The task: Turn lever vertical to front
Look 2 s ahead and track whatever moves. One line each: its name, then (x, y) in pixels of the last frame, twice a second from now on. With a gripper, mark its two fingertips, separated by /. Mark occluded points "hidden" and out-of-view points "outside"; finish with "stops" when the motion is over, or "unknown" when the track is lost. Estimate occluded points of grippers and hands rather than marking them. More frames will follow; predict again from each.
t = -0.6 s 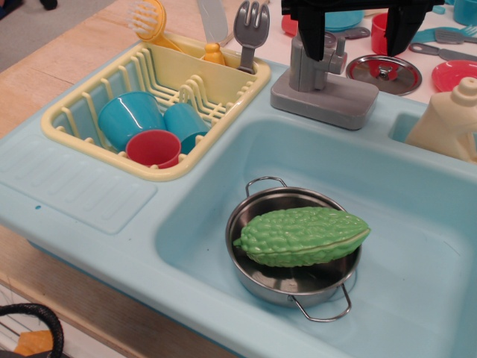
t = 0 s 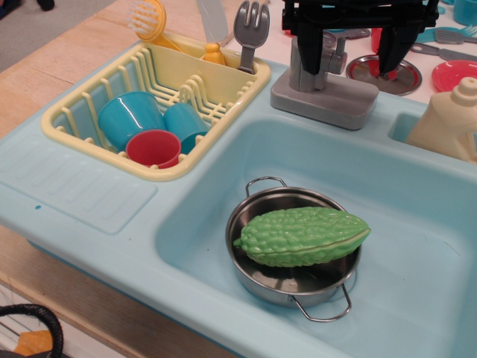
black gripper: (313, 74)/(384, 73) (329, 57)/(398, 59) (334, 57)/(371, 59) (334, 64)/(350, 64) (331, 70)/(345, 69)

